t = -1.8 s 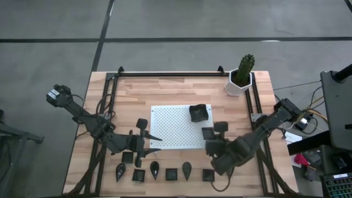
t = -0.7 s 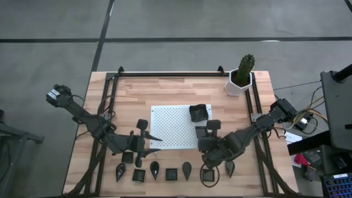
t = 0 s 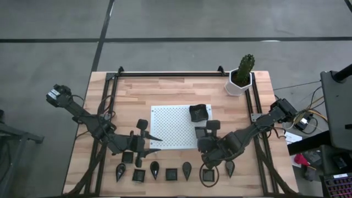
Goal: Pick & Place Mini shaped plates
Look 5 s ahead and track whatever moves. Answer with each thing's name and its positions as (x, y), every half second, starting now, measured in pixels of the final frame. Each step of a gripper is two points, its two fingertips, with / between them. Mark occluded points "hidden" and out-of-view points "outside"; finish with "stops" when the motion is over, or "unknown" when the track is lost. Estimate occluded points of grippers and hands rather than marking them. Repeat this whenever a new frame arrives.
robot's right gripper: (202, 137)/(202, 137) (202, 138)/(202, 137) (202, 142)/(202, 139) (207, 157)/(207, 155) (205, 169)/(205, 167) (208, 175)/(208, 173) (209, 180)/(209, 175) (210, 185)/(210, 179) (209, 184)/(209, 180) (210, 182)/(210, 179) (210, 180)/(210, 179)

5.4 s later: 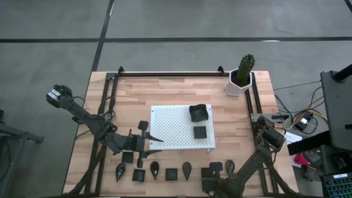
black square mini plate: (207, 173) (204, 173) (201, 164) (196, 152) (197, 141) (204, 131) (201, 131) stops
robot's left gripper: (163, 141)/(162, 150) (163, 141)/(162, 150) (163, 141)/(162, 150) (163, 142)/(162, 150) (163, 143)/(162, 151) (163, 143)/(162, 151) (163, 143)/(162, 151) (163, 143)/(162, 151) (163, 143)/(162, 151) (163, 143)/(162, 151) (164, 149)/(163, 158)
robot's right gripper: (209, 179)/(209, 179) (207, 177)/(207, 177) (205, 168)/(205, 167) (199, 157)/(199, 157) (203, 145)/(203, 145) (206, 135)/(206, 135) (203, 135)/(203, 135) (203, 136)/(203, 136) (202, 137)/(202, 137) (201, 138)/(202, 135) (197, 149)/(198, 146)

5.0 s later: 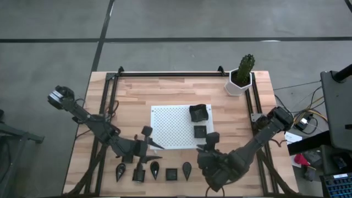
black square mini plate: (172, 174) (172, 174) (172, 174) (172, 174) (172, 174) (172, 173) (173, 173) (174, 176) (176, 178) (179, 181) (180, 182)
robot's left gripper: (164, 149)/(163, 158) (166, 162)/(164, 170) (172, 172)/(170, 179) (171, 178)/(170, 185) (171, 176)/(170, 183) (170, 175)/(169, 179) (170, 178)/(170, 178) (170, 181)/(170, 181) (169, 186)/(169, 186) (173, 187)/(173, 187) (175, 186)/(175, 186)
robot's right gripper: (197, 149)/(198, 146) (196, 159)/(196, 156) (196, 159)/(196, 157) (197, 159)/(197, 157) (198, 160)/(198, 158) (198, 160)/(198, 158) (197, 160)/(197, 158) (195, 170)/(194, 168) (189, 188)/(188, 181) (187, 189)/(185, 184) (187, 189)/(185, 184)

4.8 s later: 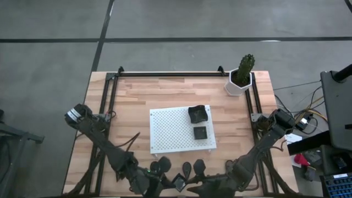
black square mini plate: (180, 183) (181, 182) (181, 182) (186, 171) (193, 155) (198, 145) (203, 134) (201, 131) stops
robot's left gripper: (175, 186)/(175, 186) (176, 185)/(176, 185) (177, 182)/(177, 184) (177, 178)/(174, 187) (172, 182)/(168, 191) (169, 181)/(166, 190) (167, 184)/(163, 193) (167, 184)/(163, 193) (167, 184)/(163, 193) (167, 184)/(163, 193) (160, 178)/(157, 187)
robot's right gripper: (187, 189)/(185, 184) (185, 186)/(185, 184) (185, 186)/(185, 186) (188, 177)/(188, 177) (197, 159)/(197, 159) (201, 146)/(201, 146) (203, 137)/(203, 137) (202, 136)/(202, 136) (200, 137)/(200, 137) (200, 138)/(200, 136) (197, 146)/(197, 141)

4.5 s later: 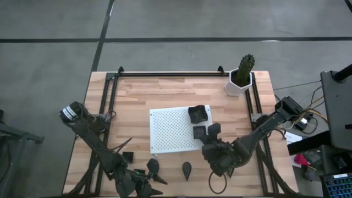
black square mini plate: (139, 175) (139, 175) (139, 175) (139, 175) (139, 176) (139, 176) (143, 182) (151, 190) (155, 194) (160, 197) (167, 195)
robot's left gripper: (167, 184)/(163, 193) (160, 178)/(157, 187) (142, 179)/(140, 188) (140, 180)/(139, 187) (139, 179)/(138, 184) (139, 184)/(139, 184) (142, 189)/(142, 189) (149, 197)/(149, 197) outside outside outside
robot's right gripper: (200, 138)/(200, 136) (197, 146)/(197, 141) (197, 157)/(197, 153) (196, 158)/(197, 154) (196, 158)/(196, 154) (196, 158)/(196, 154) (196, 158)/(196, 155) (195, 165)/(195, 162) (194, 172)/(194, 168) (196, 186)/(194, 183) (191, 195)/(188, 188)

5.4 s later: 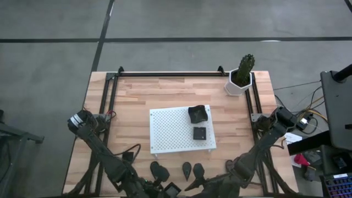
black square mini plate: (172, 190) (178, 185) (180, 185) (181, 185) (181, 184) (184, 174) (193, 152) (196, 141) (200, 134) stops
robot's left gripper: (170, 197)/(170, 197) (176, 191)/(176, 191) (177, 192)/(177, 192) (178, 192)/(178, 192) (178, 191)/(178, 192) (180, 185)/(177, 193) (172, 192)/outside (168, 193)/outside (166, 190)/outside stops
robot's right gripper: outside/(185, 191) (185, 195)/(182, 188) (185, 194)/(183, 189) (183, 192)/(182, 189) (184, 192)/(184, 192) (184, 179)/(184, 179) (193, 158)/(193, 158) (197, 147)/(197, 147) (200, 137)/(200, 137) stops

